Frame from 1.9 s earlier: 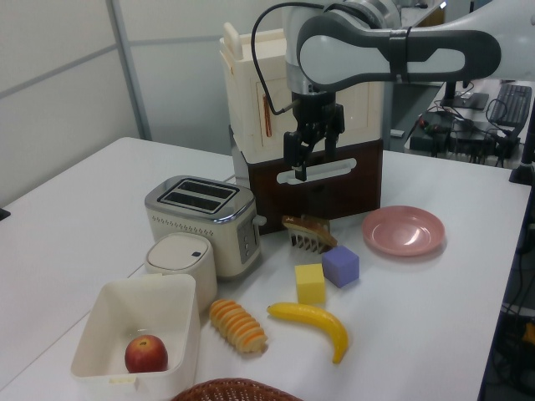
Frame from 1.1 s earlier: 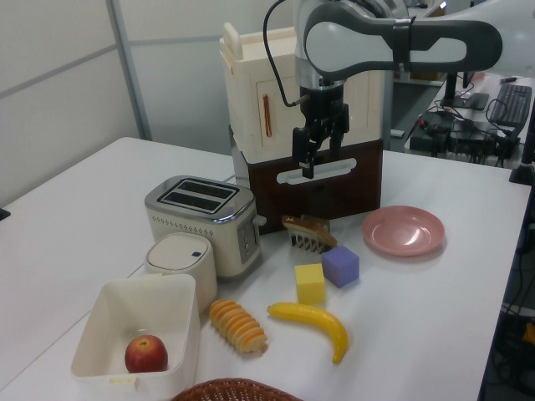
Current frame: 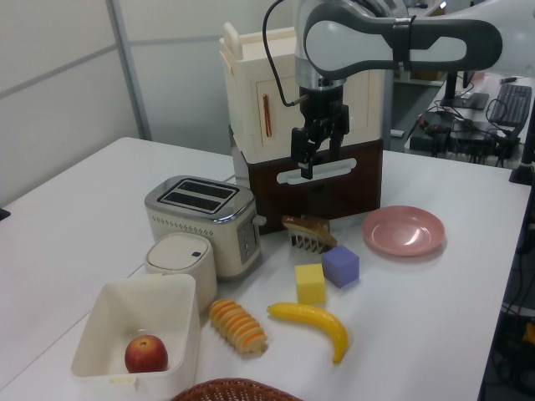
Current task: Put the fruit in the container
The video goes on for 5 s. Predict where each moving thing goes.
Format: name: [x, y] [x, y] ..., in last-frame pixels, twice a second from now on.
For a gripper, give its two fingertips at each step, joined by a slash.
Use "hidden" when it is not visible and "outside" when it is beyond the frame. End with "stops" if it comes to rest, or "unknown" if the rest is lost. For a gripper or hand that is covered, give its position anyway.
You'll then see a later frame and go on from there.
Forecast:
gripper: [335, 159]/[308, 177] [335, 159]/[309, 177] [336, 162]/[310, 181] [338, 202]/[314, 223] [337, 239]/[312, 262] [328, 268]/[303, 292] [337, 293]/[313, 320] [335, 300]/[312, 328] [334, 301]/[312, 329] [333, 302]/[311, 331] [332, 309]/[316, 331]

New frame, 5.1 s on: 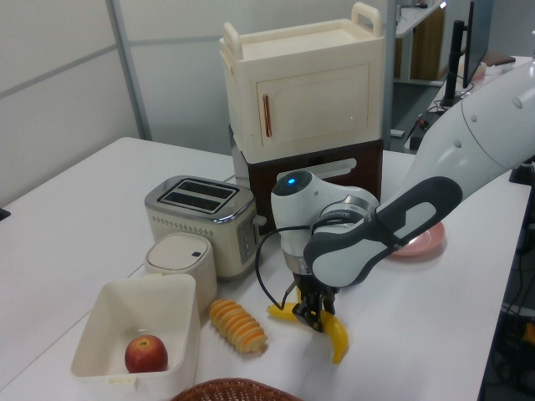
yellow banana: [320, 321] [319, 319] [298, 283] [246, 237] [198, 240] [167, 259] [153, 263] [151, 278] [161, 335] [161, 341] [160, 341]
gripper: [331, 312]/[318, 330] [327, 315]/[319, 326] [309, 282]/[300, 292] [265, 236]/[254, 244] [209, 237]/[197, 246] [181, 260]/[168, 268] [168, 263]/[155, 272] [165, 275]/[153, 285] [173, 273]/[146, 296] [188, 243]/[153, 269] [321, 145]/[289, 168]

